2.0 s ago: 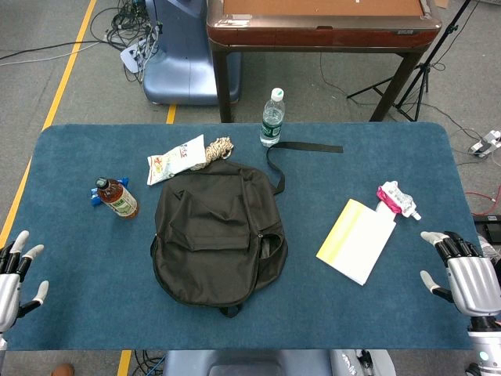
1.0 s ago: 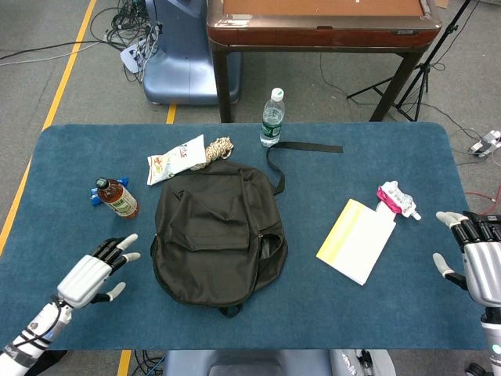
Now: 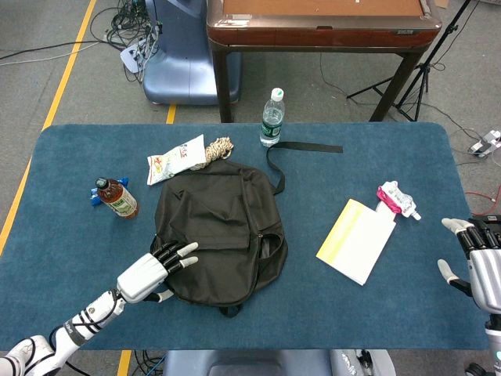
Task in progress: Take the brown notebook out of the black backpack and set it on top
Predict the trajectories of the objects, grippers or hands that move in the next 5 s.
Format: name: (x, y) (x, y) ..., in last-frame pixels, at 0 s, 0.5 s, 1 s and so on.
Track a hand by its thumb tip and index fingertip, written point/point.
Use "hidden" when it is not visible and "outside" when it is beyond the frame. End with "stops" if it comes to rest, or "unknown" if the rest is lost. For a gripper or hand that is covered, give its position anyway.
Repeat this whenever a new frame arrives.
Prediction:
left robot hand: (173, 291)/(197, 259) (176, 285)/(192, 268) (180, 267)/(188, 260) (186, 240)/(192, 228) (188, 212)/(193, 198) (185, 205)/(186, 194) (180, 204)/(179, 192) (174, 205)/(174, 191) (168, 203)/(166, 190) (166, 203)/(164, 190) (162, 202)/(161, 190)
right robot hand: (440, 261)/(443, 222) (444, 262)/(448, 222) (442, 263)/(443, 224) (407, 270)/(400, 232) (344, 286)/(325, 253) (294, 298)/(267, 272) (267, 288)/(243, 267) (252, 276)/(230, 257) (243, 268)/(222, 248) (242, 269)/(222, 249) (240, 266)/(217, 247)

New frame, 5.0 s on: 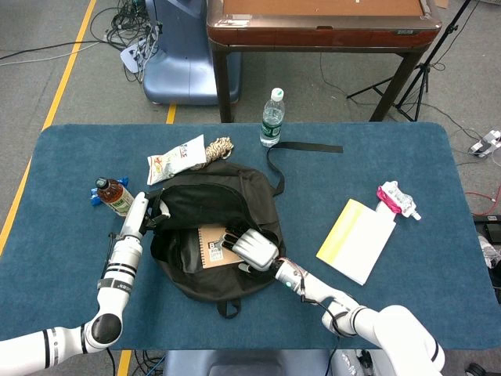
brown spiral notebook: (224, 232) (221, 228) (222, 228) (221, 231) (229, 249) (265, 276) (288, 252) (302, 230) (296, 220) (282, 221) (269, 224)
left robot hand: (162, 202)/(161, 190) (157, 201)/(156, 190) (154, 200)/(153, 189) (152, 199)/(151, 188) (154, 201)/(156, 189) (163, 210)/(171, 191) (167, 222)/(164, 183) (161, 224)/(157, 182) (160, 228)/(156, 186) (162, 232)/(158, 190) (163, 242)/(157, 194)
right robot hand: (240, 266)/(217, 247) (232, 260)/(216, 247) (230, 254)/(218, 248) (228, 254)/(218, 248) (235, 258)/(227, 251) (271, 253)/(263, 246) (313, 232)/(304, 221) (325, 210)/(317, 194) (307, 205)/(297, 184) (272, 212)/(258, 191) (269, 206)/(247, 178)

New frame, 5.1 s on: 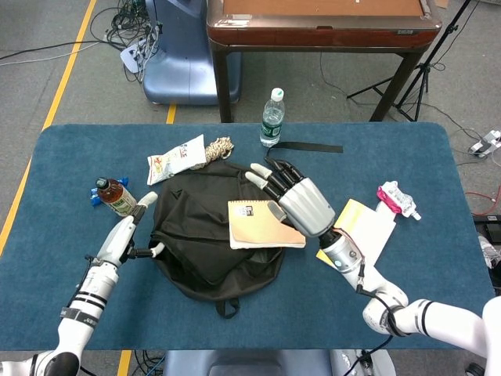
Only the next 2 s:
left robot hand: (163, 244)/(157, 195) (146, 254)/(142, 206) (106, 252)/(95, 205) (53, 248)/(41, 207) (38, 269)/(28, 230)
right robot hand: (270, 204)/(247, 175) (297, 203)/(276, 171) (344, 212)/(327, 178) (390, 227)/(382, 215) (407, 246)/(402, 240)

